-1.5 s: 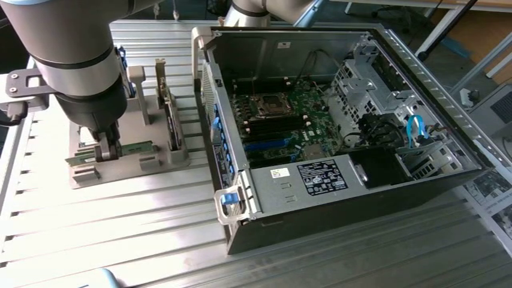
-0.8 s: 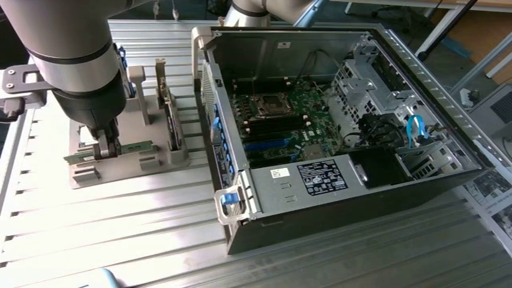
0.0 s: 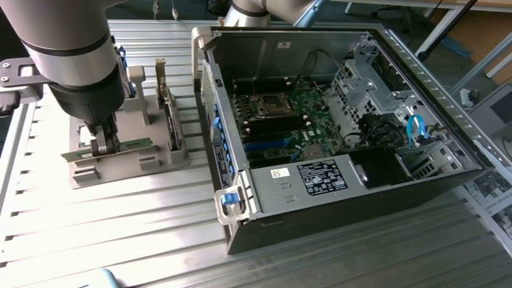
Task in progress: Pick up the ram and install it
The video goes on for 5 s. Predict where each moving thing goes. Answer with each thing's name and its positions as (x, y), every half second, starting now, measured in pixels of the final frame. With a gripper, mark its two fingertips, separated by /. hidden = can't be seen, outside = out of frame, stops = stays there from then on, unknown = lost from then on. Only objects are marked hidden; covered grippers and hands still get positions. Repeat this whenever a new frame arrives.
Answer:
green RAM stick: (107, 150) (106, 148) (105, 146) (104, 144) (103, 142) (102, 140) (101, 138) (99, 136) (98, 134) (97, 132) (95, 129)
gripper: (112, 149)/(112, 151) (111, 147)/(111, 149) (110, 145)/(111, 147) (109, 143)/(110, 145) (109, 141)/(109, 143) (107, 138)/(108, 140) (106, 136)/(107, 138) (105, 134)/(106, 136) (105, 132)/(105, 134) (104, 130)/(104, 132) (103, 128)/(103, 129)

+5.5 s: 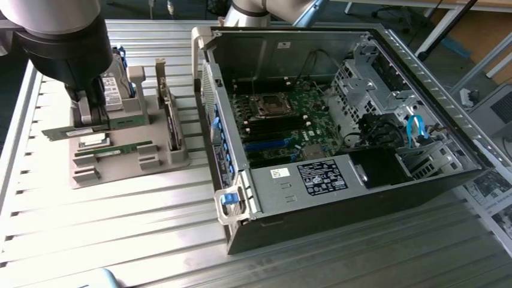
green RAM stick: (94, 127) (94, 126) (93, 124) (92, 123) (91, 121) (91, 120) (90, 119) (89, 117) (89, 116) (88, 114) (87, 113)
gripper: (102, 126)/(102, 128) (101, 124)/(101, 126) (101, 123)/(101, 125) (100, 121)/(100, 123) (99, 120)/(100, 122) (99, 118)/(99, 120) (98, 117)/(98, 119) (98, 116)/(98, 118) (97, 114)/(97, 116) (96, 113)/(97, 115) (95, 110)/(96, 112)

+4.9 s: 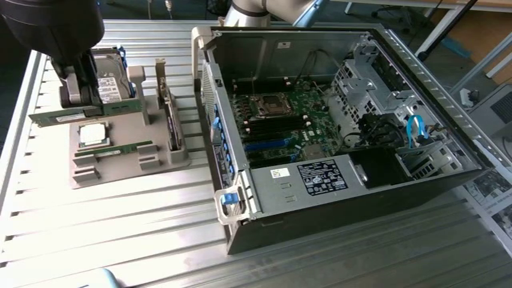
green RAM stick: (87, 113) (86, 111) (85, 110) (84, 108) (83, 106) (82, 104) (81, 102) (79, 99) (77, 96) (76, 94) (74, 91)
gripper: (96, 111)/(96, 113) (95, 109)/(95, 110) (94, 107)/(94, 109) (93, 105)/(93, 107) (92, 103)/(93, 105) (91, 101)/(91, 103) (90, 98)/(90, 100) (89, 96)/(89, 98) (88, 93)/(88, 95) (87, 91)/(87, 93) (86, 88)/(86, 90)

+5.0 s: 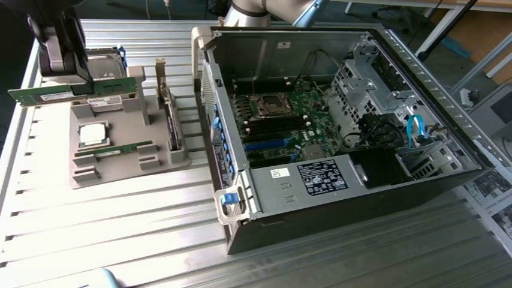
green RAM stick: (74, 91) (73, 89) (72, 87) (72, 86) (74, 86) (85, 86) (96, 85) (105, 85) (114, 84) (121, 84) (127, 84)
gripper: (86, 88)/(86, 90) (84, 85)/(85, 87) (84, 83)/(84, 85) (84, 83)/(84, 85) (87, 83)/(87, 85) (96, 82)/(96, 84) (105, 82)/(106, 84) (114, 81)/(115, 83) (122, 81)/(122, 83) (129, 81)/(130, 83) (136, 80)/(136, 82)

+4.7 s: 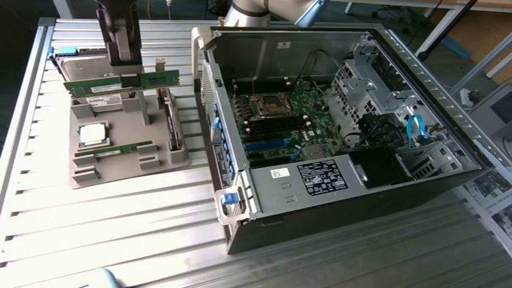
green RAM stick: (123, 84) (130, 84) (136, 83) (143, 83) (150, 82) (157, 82) (161, 82) (165, 82) (169, 82) (174, 82) (179, 82)
gripper: (132, 80)/(132, 82) (138, 80)/(138, 82) (145, 80)/(146, 82) (152, 80)/(153, 81) (158, 79)/(158, 81) (163, 79)/(164, 81) (168, 79)/(169, 81) (173, 79)/(173, 80) (177, 79)/(178, 80) (182, 78)/(183, 80) (187, 78)/(188, 80)

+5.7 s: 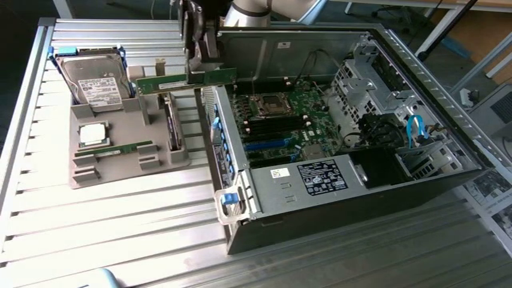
green RAM stick: (187, 81) (195, 81) (203, 81) (211, 80) (217, 80) (224, 80) (230, 79) (236, 79) (244, 79) (251, 79) (258, 78)
gripper: (196, 78)/(196, 80) (203, 77)/(204, 79) (210, 77)/(211, 79) (218, 77)/(219, 78) (225, 76)/(225, 78) (230, 76)/(231, 78) (237, 76)/(238, 78) (242, 76)/(243, 77) (250, 75)/(251, 77) (258, 75)/(258, 77) (265, 75)/(266, 76)

